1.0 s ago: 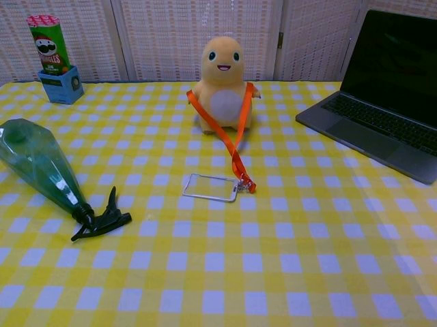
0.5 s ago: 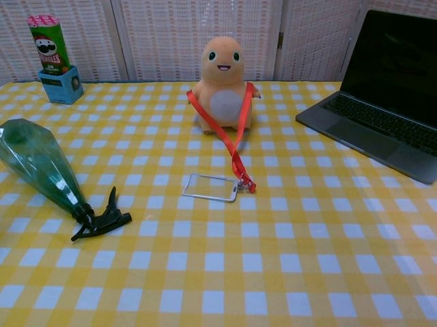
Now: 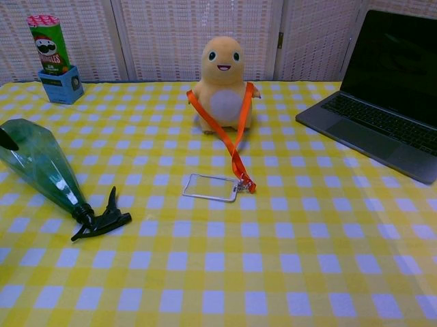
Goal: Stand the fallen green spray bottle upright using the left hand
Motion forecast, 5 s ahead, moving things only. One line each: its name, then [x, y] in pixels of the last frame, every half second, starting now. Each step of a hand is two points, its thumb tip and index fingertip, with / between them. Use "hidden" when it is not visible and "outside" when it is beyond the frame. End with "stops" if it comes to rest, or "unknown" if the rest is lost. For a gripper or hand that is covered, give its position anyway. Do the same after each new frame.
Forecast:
green spray bottle: [51, 176] [51, 176] [51, 176] [53, 174] [62, 163] [59, 159] [55, 156] [53, 130] [34, 99] [34, 99] [38, 110]
left robot hand: [0, 200]/[17, 149] [26, 213]/[70, 169] [47, 211]/[88, 169] [70, 209]/[106, 170] [90, 192]/[116, 156] [88, 189]/[102, 167] [82, 185]/[93, 167] [75, 141]/[78, 118] outside outside [0, 76]/[2, 71]

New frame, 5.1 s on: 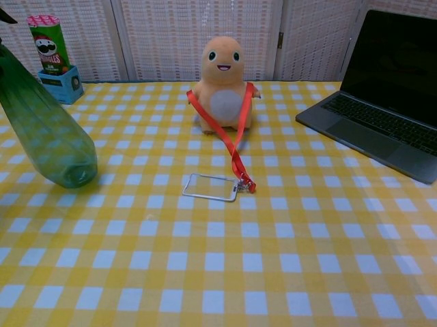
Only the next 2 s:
left robot hand: [0, 76]/[2, 71] [0, 89]/[8, 83] [0, 91]/[4, 86] outside outside

